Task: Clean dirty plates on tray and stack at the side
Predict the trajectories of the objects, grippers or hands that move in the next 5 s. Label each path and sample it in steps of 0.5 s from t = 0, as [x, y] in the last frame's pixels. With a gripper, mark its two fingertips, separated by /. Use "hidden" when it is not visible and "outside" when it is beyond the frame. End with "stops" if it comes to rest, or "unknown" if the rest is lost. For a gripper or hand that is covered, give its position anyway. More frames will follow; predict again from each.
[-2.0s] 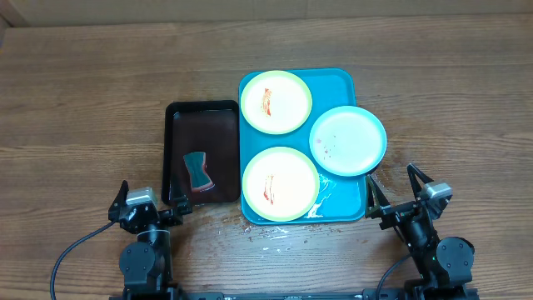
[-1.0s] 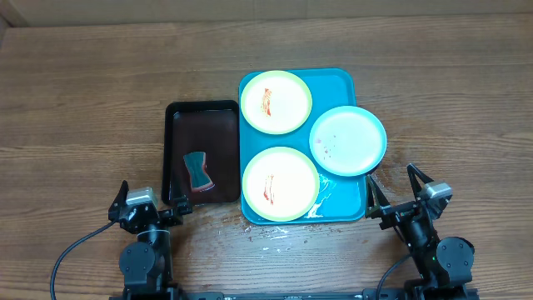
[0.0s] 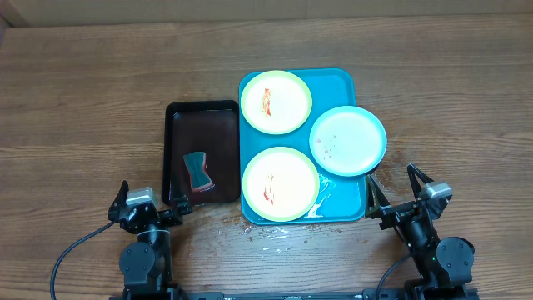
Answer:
robot's left gripper: [127, 183]/[172, 173] [127, 183]/[172, 173] [127, 183]/[172, 173] [127, 183]/[172, 173] [138, 167]/[186, 168] [147, 134]/[196, 138] [170, 120]/[212, 124] [174, 133]/[215, 135] [180, 135]/[221, 139] [202, 142]/[243, 149] [201, 159]/[237, 154]
robot's right gripper: [368, 176]/[408, 166] [368, 176]/[408, 166] [368, 176]/[408, 166] [368, 176]/[408, 166] [367, 178]/[405, 166] [372, 144]/[414, 143] [334, 163]/[363, 163] [320, 183]/[339, 182] [317, 191]/[330, 189] [316, 184]/[320, 183] [320, 180]/[320, 180]

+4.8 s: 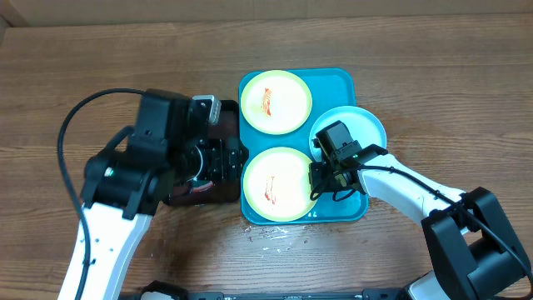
green and pink sponge: [197, 172] [197, 172] [198, 172] [202, 174] [215, 167] [223, 161] [247, 163] [269, 175] [262, 180] [278, 188] [282, 195]
robot's left gripper: [208, 154]/[245, 153] [188, 161]/[224, 154] [190, 166]/[213, 159] [203, 174]/[203, 174] [217, 161]/[217, 161] [217, 155]/[217, 155] [257, 155]/[258, 155] [272, 175]/[272, 175] [255, 177]/[255, 177] [289, 191]/[289, 191] [285, 195]/[286, 195]

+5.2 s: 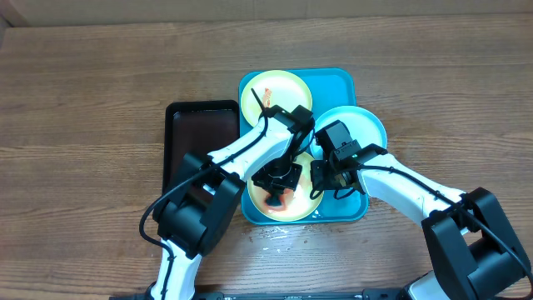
green and pink sponge: [278, 195] [277, 186] [275, 176] [279, 178] [270, 191] [221, 154] [193, 163] [194, 166] hidden hidden hidden
yellow plate: [286, 184] [286, 182] [286, 180] [286, 180] [286, 180] [286, 180] [291, 174] [269, 143] [236, 132] [210, 123] [212, 122]
robot's left gripper: [274, 195]/[275, 195] [254, 183]/[254, 183] [273, 174]/[273, 174] [281, 181]/[281, 181] [268, 191]/[269, 191] [216, 148]/[216, 148] [182, 165]/[197, 162] [164, 142]/[194, 132] [140, 110]/[173, 93] stops
robot's right gripper: [323, 179]/[324, 178] [323, 178]/[323, 178] [324, 177]/[325, 177] [324, 177]/[325, 177] [324, 177]/[325, 177] [324, 177]/[325, 177] [336, 183]/[336, 183] [302, 120]/[302, 120] [264, 109]/[264, 109] [249, 121]/[249, 121] [251, 120]/[251, 120]

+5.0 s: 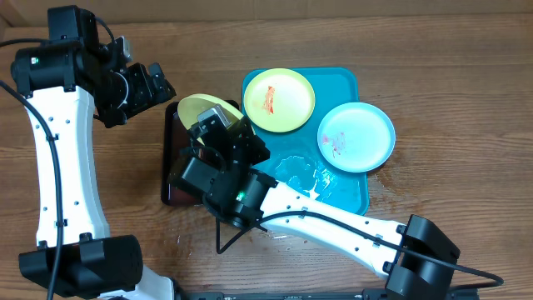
yellow plate: [212, 122] [214, 121] [221, 124] [281, 128] [406, 120] [430, 144] [428, 149] stops
light blue plate: [356, 137] [356, 137] [356, 137] [356, 137] [356, 137] [352, 137] [352, 137] [352, 139] [332, 156] [305, 167] [305, 175]
robot's left gripper: [137, 111]/[173, 93] [137, 112]/[173, 93] [138, 112]/[173, 94] [137, 113]/[173, 94] [138, 113]/[173, 95] [138, 113]/[173, 95] [146, 112]/[182, 98] [167, 111]/[205, 103] [152, 117]/[194, 106] [153, 129]/[190, 118] [174, 158]/[201, 150]
robot's right gripper: [251, 120]/[251, 120] [252, 119]/[252, 119] [256, 120]/[256, 120] [305, 105]/[305, 105] [460, 124]/[460, 124] [445, 173]/[454, 182] [402, 134]/[420, 143] [388, 146]/[389, 146] [373, 162]/[373, 162] [342, 175]/[351, 177] [347, 163]/[357, 165]

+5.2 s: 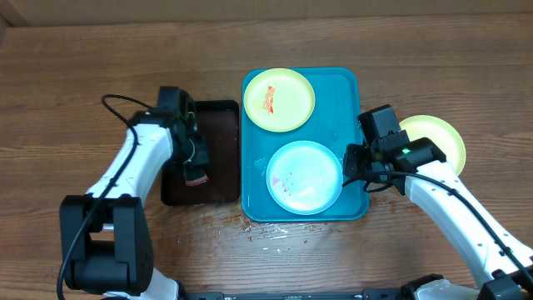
green and pink sponge: [193, 166] [196, 169] [195, 173] [195, 165] [196, 153] [217, 146] [261, 135] [276, 147] [291, 160] [310, 170] [312, 172]
robot's left gripper: [190, 166]/[205, 162] [199, 168]/[200, 168] [187, 165]/[208, 161] [192, 175]/[193, 175] [195, 146]/[195, 146] [200, 145]/[201, 145] [265, 126]/[265, 126] [309, 156]/[309, 156] [302, 162]/[303, 162] [317, 157]/[317, 157] [321, 174]/[321, 174]
robot's right gripper: [349, 165]/[359, 167] [349, 168]/[359, 169] [349, 169]/[359, 171] [349, 167]/[360, 169] [371, 160]/[382, 164] [363, 155]/[375, 158] [343, 166]/[352, 166] [344, 173]/[351, 174] [336, 170]/[347, 170] [341, 172]/[341, 172] [344, 173]/[344, 173]

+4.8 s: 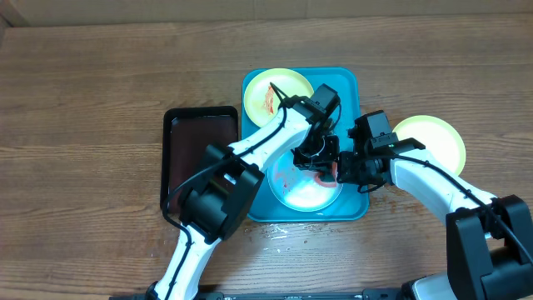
green and pink sponge: [326, 173] [290, 171] [293, 163] [315, 174] [299, 179] [284, 166] [316, 169] [317, 183] [291, 171] [253, 154] [200, 143]
robot's left gripper: [331, 171]/[331, 171] [289, 168]/[289, 168] [297, 160]/[297, 160] [318, 169]/[318, 169] [303, 181]/[303, 181] [275, 163]/[276, 163] [322, 160]/[322, 160] [319, 185]/[320, 185] [278, 161]/[278, 161] [258, 137]/[259, 137] [195, 153]/[196, 153]

